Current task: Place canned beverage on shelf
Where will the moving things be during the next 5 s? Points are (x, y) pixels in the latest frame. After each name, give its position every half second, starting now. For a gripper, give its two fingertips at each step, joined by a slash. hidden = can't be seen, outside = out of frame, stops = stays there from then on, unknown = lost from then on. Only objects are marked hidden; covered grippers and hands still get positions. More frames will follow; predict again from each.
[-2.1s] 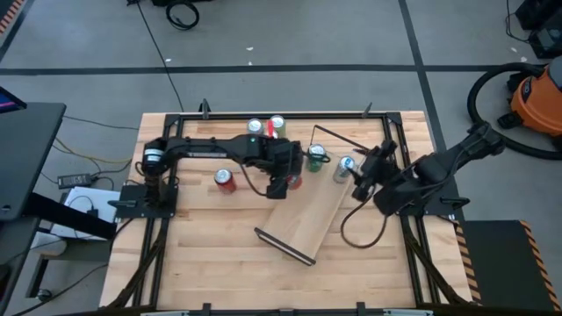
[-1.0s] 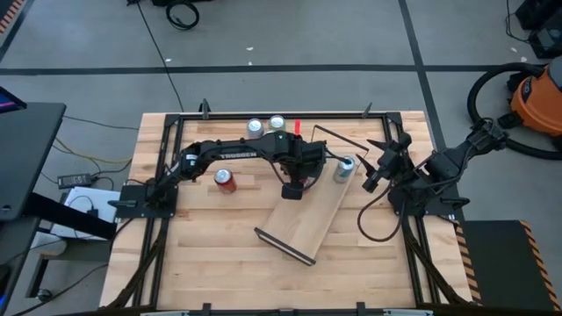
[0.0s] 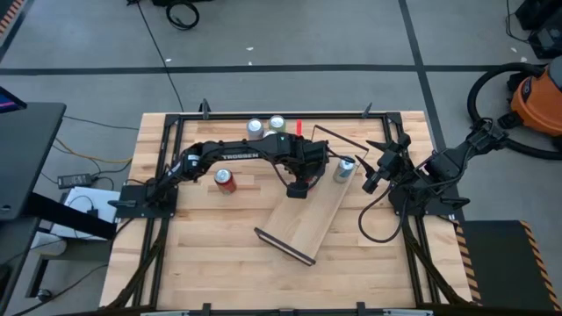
robot's left gripper: (308, 165)/(306, 186) (307, 162)/(304, 185) (306, 161)/(306, 185) (308, 160)/(307, 184) (319, 167)/(314, 192) (318, 170)/(317, 195) (312, 168)/(311, 194) (305, 169)/(306, 195) (289, 165)/(292, 190) (295, 158)/(298, 182) (295, 151)/(302, 174)
robot's right gripper: (355, 156)/(366, 141) (355, 156)/(366, 141) (355, 156)/(366, 142) (355, 156)/(365, 142) (354, 156)/(365, 142) (354, 158)/(364, 144) (353, 163)/(362, 148) (339, 182)/(345, 165) (307, 185)/(313, 168) (313, 198)/(320, 184) (319, 197)/(327, 184)

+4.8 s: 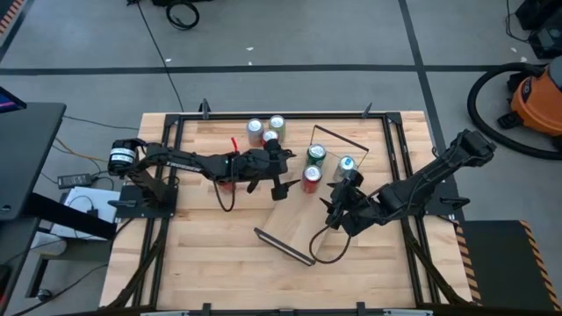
robot's left gripper: (297, 155)/(301, 179) (296, 150)/(303, 172) (295, 150)/(303, 172) (296, 149)/(303, 171) (288, 154)/(294, 176) (289, 156)/(295, 179) (289, 151)/(295, 173) (267, 161)/(272, 184) (235, 166)/(241, 190) (213, 169)/(223, 190) (211, 170)/(221, 190)
robot's right gripper: (320, 198)/(327, 185) (318, 192)/(327, 180) (314, 192)/(322, 180) (311, 197)/(319, 185) (310, 204)/(316, 191) (307, 201)/(314, 189) (305, 198)/(312, 186) (309, 204)/(314, 191) (312, 208)/(316, 193) stops

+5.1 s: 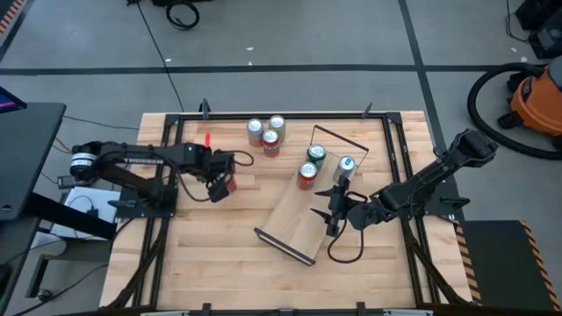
red soda can: (227, 181) (228, 179) (229, 180) (232, 183) (239, 185) (252, 190) (269, 197) (283, 199) (291, 196) stops
robot's left gripper: (213, 168)/(222, 188) (226, 163)/(236, 180) (226, 167)/(234, 179) (234, 172)/(234, 187) (243, 176)/(239, 192) (255, 176)/(250, 193) (276, 185)/(269, 202) (294, 192)/(285, 207) (301, 185)/(291, 201) stops
robot's right gripper: (311, 209)/(315, 193) (311, 209)/(315, 193) (311, 209)/(315, 193) (311, 209)/(315, 193) (311, 209)/(315, 193) (311, 211)/(315, 196) (318, 216)/(321, 201) (329, 221)/(332, 206) stops

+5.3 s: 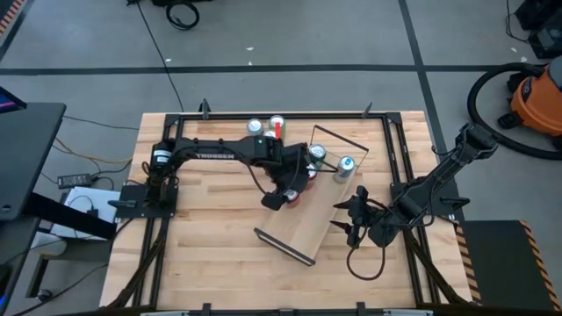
robot's left gripper: (299, 187)/(290, 203) (300, 187)/(289, 205) (303, 191)/(291, 209) (299, 183)/(289, 205) (276, 176)/(271, 196) (281, 177)/(277, 197) (285, 184)/(280, 204) (293, 183)/(288, 203) (296, 177)/(290, 198) (292, 174)/(286, 195) (266, 152)/(263, 171)

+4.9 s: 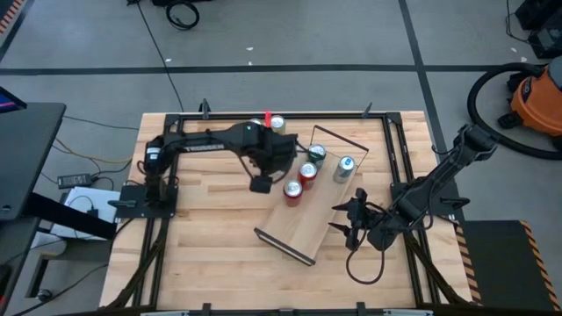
silver soda can: (256, 133) (256, 133) (256, 133) (256, 133) (257, 133) (260, 130) (267, 126) (272, 168) (278, 213) (277, 220) (277, 219)
robot's left gripper: (273, 159)/(269, 179) (260, 126)/(262, 142) (248, 112)/(253, 131) (255, 116)/(258, 136) (257, 123)/(259, 138) (250, 117)/(252, 131) (267, 113)/(265, 132) (287, 171)/(277, 189) (286, 203)/(274, 220) (286, 215)/(272, 229) (284, 213)/(270, 226)

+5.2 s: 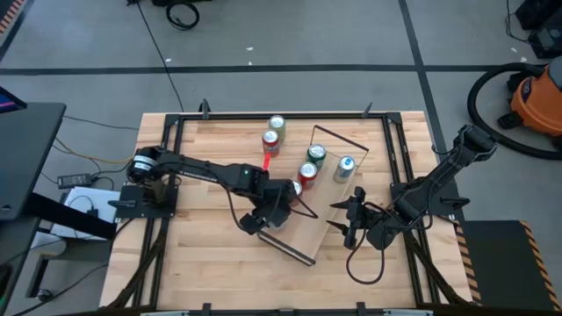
robot's left gripper: (285, 211)/(271, 224) (287, 205)/(273, 220) (285, 205)/(272, 221) (285, 205)/(273, 222) (286, 203)/(272, 223) (282, 178)/(271, 201) (270, 144)/(265, 165) (266, 128)/(267, 145) (268, 129)/(271, 149) (272, 126)/(275, 146) (272, 132)/(275, 152)

